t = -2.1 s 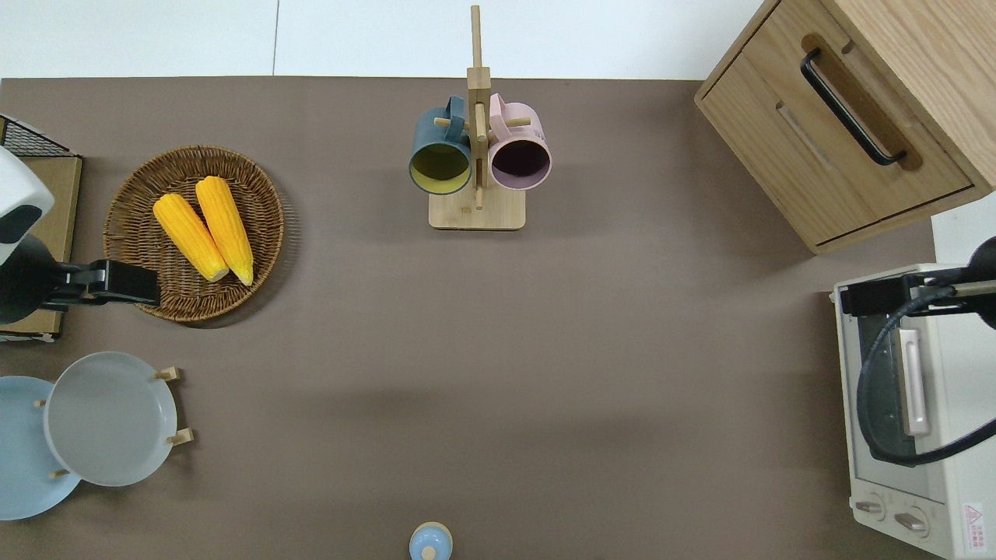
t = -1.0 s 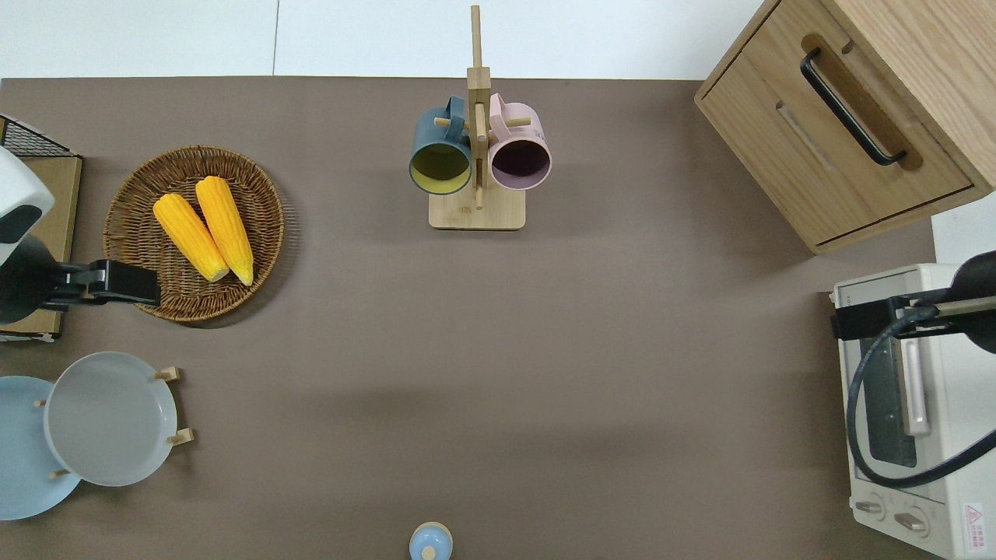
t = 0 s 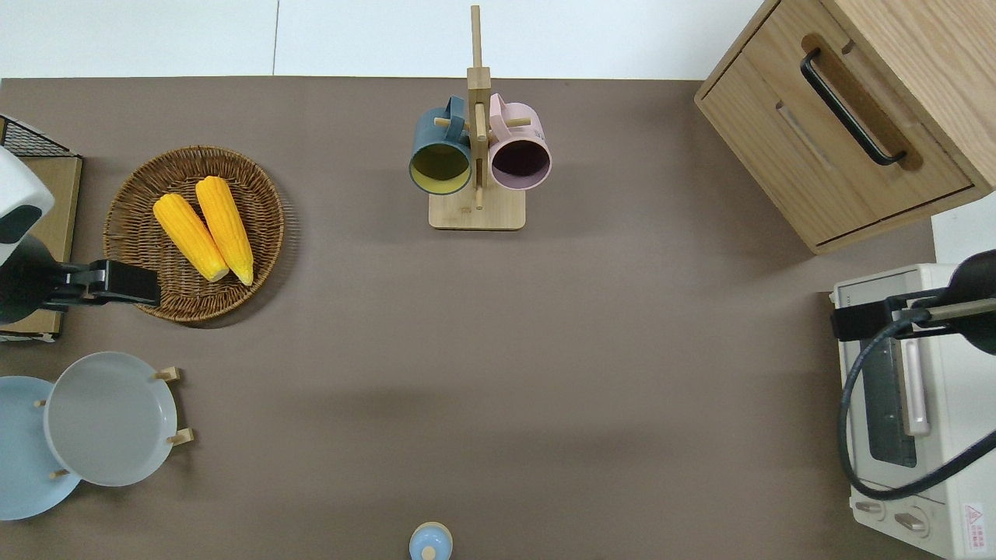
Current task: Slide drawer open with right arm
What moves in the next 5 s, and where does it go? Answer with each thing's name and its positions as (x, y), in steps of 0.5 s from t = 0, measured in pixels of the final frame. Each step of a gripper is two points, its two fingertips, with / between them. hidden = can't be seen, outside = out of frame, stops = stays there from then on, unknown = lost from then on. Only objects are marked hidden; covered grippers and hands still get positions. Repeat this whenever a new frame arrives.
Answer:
right gripper: (831, 316)/(836, 334) (799, 325)/(804, 343) (728, 333)/(731, 352) (737, 333)/(739, 350) (848, 320)/(842, 302) (828, 299)/(820, 280) (825, 294)/(815, 277) (776, 274)/(767, 260) (764, 247)/(756, 236) (754, 236)/(748, 225) (761, 217)/(754, 207)

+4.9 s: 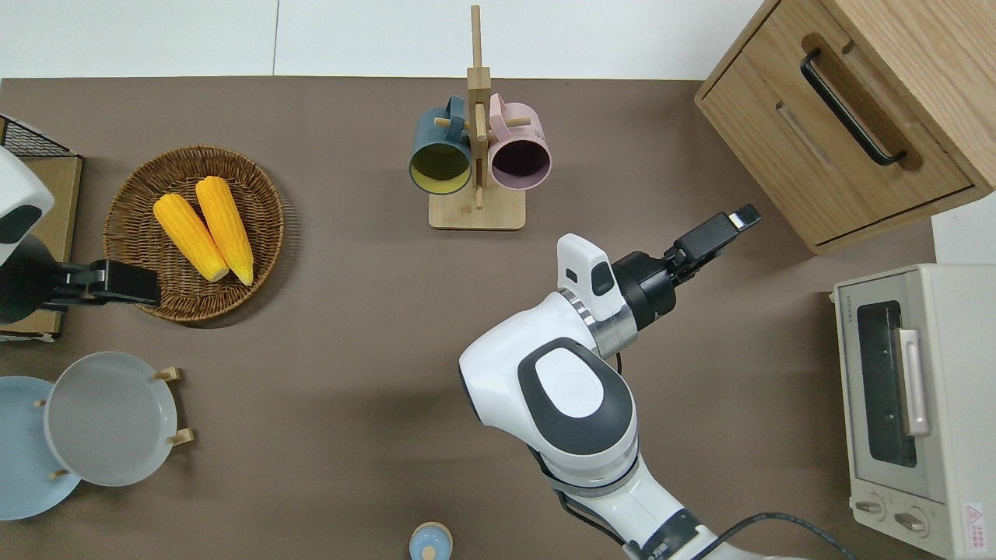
wooden drawer with black handle: (909, 75) (909, 75) (909, 75) (909, 75) (909, 75) (909, 75) (909, 75) (909, 75) (908, 75) (908, 76) (889, 89)
right gripper: (758, 218)/(752, 208) (779, 208)/(772, 197) (808, 176)/(800, 165) (811, 171)/(803, 162) (839, 140)/(833, 130) (866, 118)/(860, 109) (880, 105)/(873, 96) (879, 107)/(873, 98) (873, 114)/(866, 104) (872, 114)/(866, 104) (848, 131)/(842, 121)

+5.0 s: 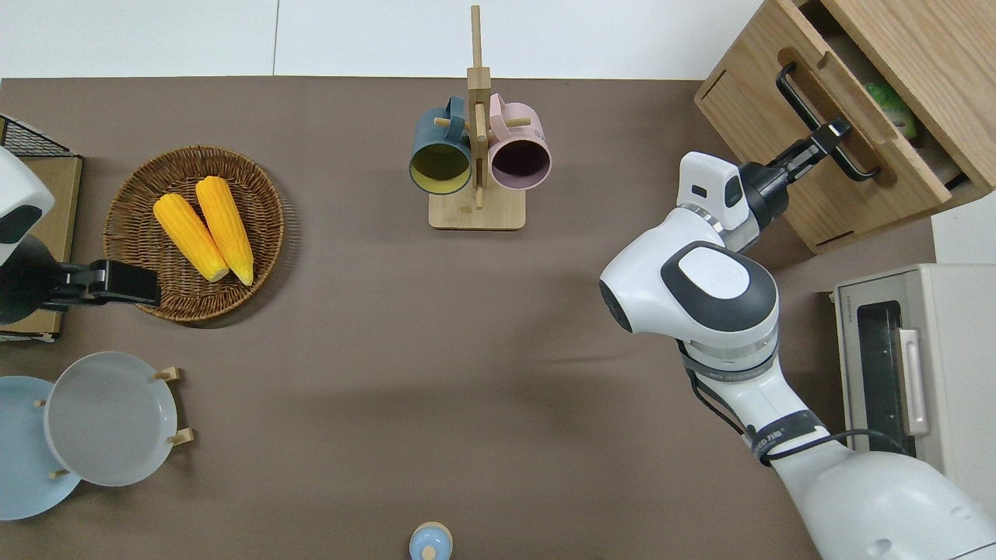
wooden drawer with black handle: (889, 89) (868, 104) (848, 117) (830, 128) (812, 140) (799, 148) (787, 156) (776, 163) stops
small green carton: (889, 112) (863, 130) (840, 145) (819, 160) (798, 175) (784, 186) (770, 197) (758, 207) stops
right gripper: (848, 131)/(842, 121) (820, 149)/(814, 140) (795, 167)/(788, 158) (770, 185)/(764, 175) (746, 203)/(739, 192) (729, 216)/(723, 205) (714, 229)/(708, 218) (701, 241)/(695, 230) (718, 236)/(711, 225) (725, 236)/(717, 225) (721, 243)/(713, 232)

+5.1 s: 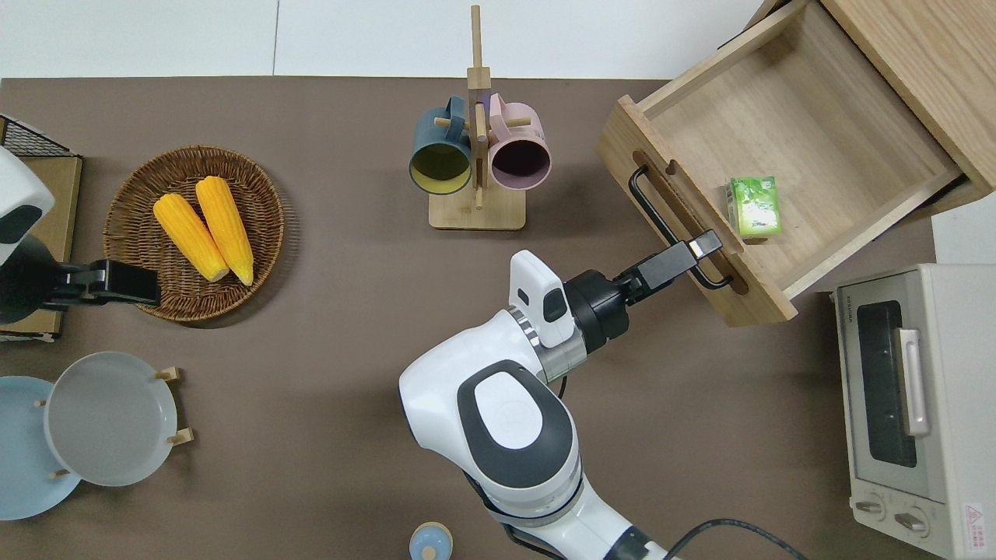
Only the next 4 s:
right gripper: (721, 244)/(713, 233) (704, 270)/(697, 259) (686, 294)/(679, 283) (673, 314)/(668, 296) (648, 314)/(644, 298) (653, 309)/(654, 321) (704, 301)/(706, 320) (766, 293)/(768, 311) (828, 284)/(829, 303)

